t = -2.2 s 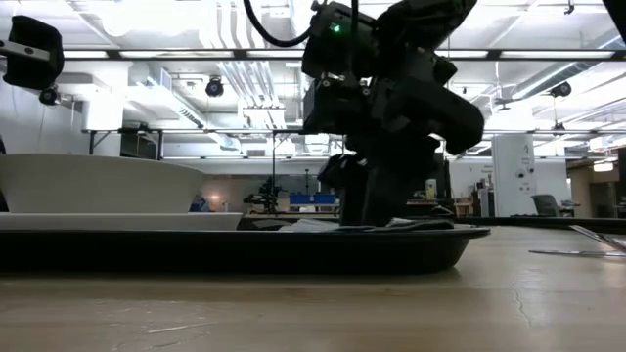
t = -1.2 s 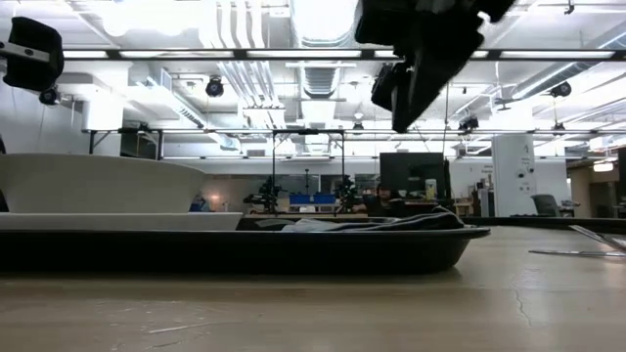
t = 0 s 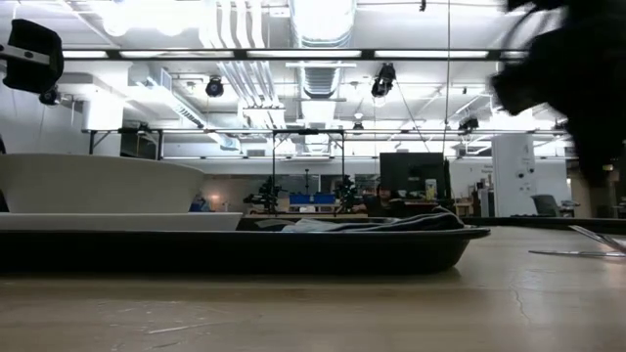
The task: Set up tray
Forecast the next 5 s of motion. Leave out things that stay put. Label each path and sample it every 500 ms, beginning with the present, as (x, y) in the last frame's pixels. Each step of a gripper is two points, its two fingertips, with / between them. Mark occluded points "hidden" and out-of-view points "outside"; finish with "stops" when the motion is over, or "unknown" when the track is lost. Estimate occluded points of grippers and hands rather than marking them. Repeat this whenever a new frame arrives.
metal fork with pale handle: (608, 242) (608, 242) (608, 242) (608, 242) (608, 242) (608, 242) (603, 237) (588, 227) (573, 216) (533, 207) (477, 200)
robot's right gripper: (595, 181)/(603, 189) outside outside outside outside outside outside outside outside (574, 206)/(574, 206) (489, 195)/(490, 195)

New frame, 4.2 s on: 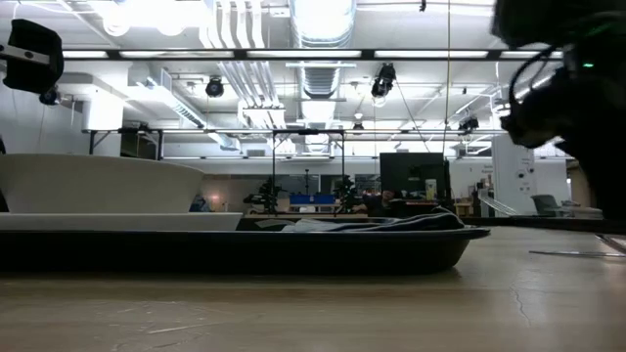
metal fork with pale handle: (567, 212) (511, 204) (454, 197) (397, 189) (386, 208) (375, 224) (370, 225) (371, 226) (370, 225) (366, 225) (363, 226)
robot's right gripper: (624, 225)/outside (549, 202)/(550, 202) (443, 200)/(444, 201) (389, 200)/(390, 201) (362, 230)/(363, 230) (358, 229)/(364, 231) (352, 228)/(371, 233) (362, 239)/(369, 241) (362, 238)/(365, 239) (354, 233)/(358, 234) (346, 230)/(362, 235)

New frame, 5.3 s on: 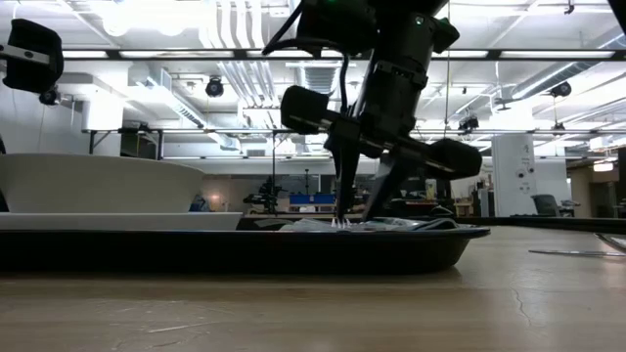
robot's right gripper: (344, 224)/(362, 229) (337, 188)/(349, 194) (348, 177)/(361, 185) (369, 148)/(378, 156) (425, 113)/(431, 123) (510, 116)/(510, 122) outside outside outside outside outside

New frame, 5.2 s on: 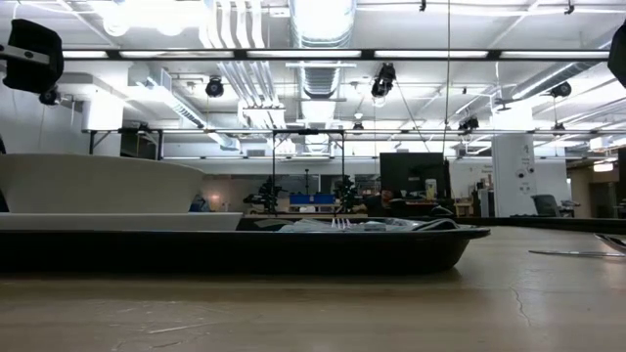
spoon with teal handle: (616, 244) (616, 244) (616, 244) (617, 247) (617, 249) (616, 248) (606, 208) (557, 157) (501, 136) (437, 148) (391, 166)
robot's right gripper: outside outside outside outside outside outside outside (621, 168)/(619, 172) (460, 146)/(462, 149) (409, 160)/(413, 162) (352, 185)/(357, 187)

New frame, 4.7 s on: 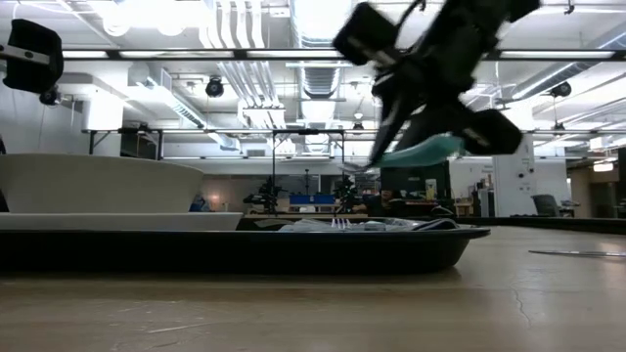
spoon with teal handle: (409, 155) (379, 172) (348, 189) (318, 206) (322, 212) (324, 218) (319, 220) (315, 221) stops
robot's right gripper: (379, 170)/(383, 172) (329, 186)/(333, 187) (306, 200)/(310, 201) (314, 207)/(318, 208) (312, 222)/(316, 223) (317, 233)/(329, 236) (308, 232)/(319, 235) (306, 233)/(320, 237) (302, 229)/(323, 235) (312, 203)/(334, 209) (339, 148)/(355, 156)

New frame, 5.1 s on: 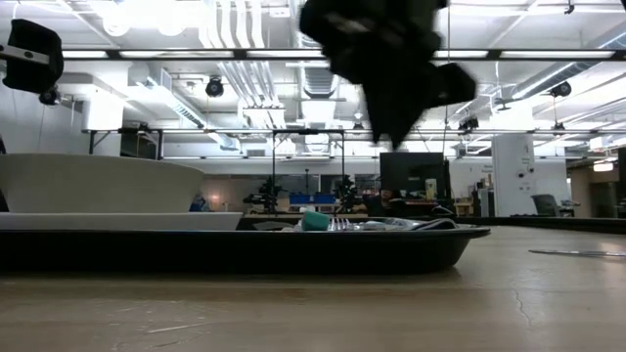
metal table knife: (597, 254) (597, 254) (597, 254) (597, 254) (597, 254) (597, 254) (597, 254) (597, 254) (596, 257) (587, 240) (579, 218)
robot's right gripper: (374, 148)/(388, 153) (490, 119)/(499, 123) (624, 120)/outside outside outside outside outside outside outside outside outside

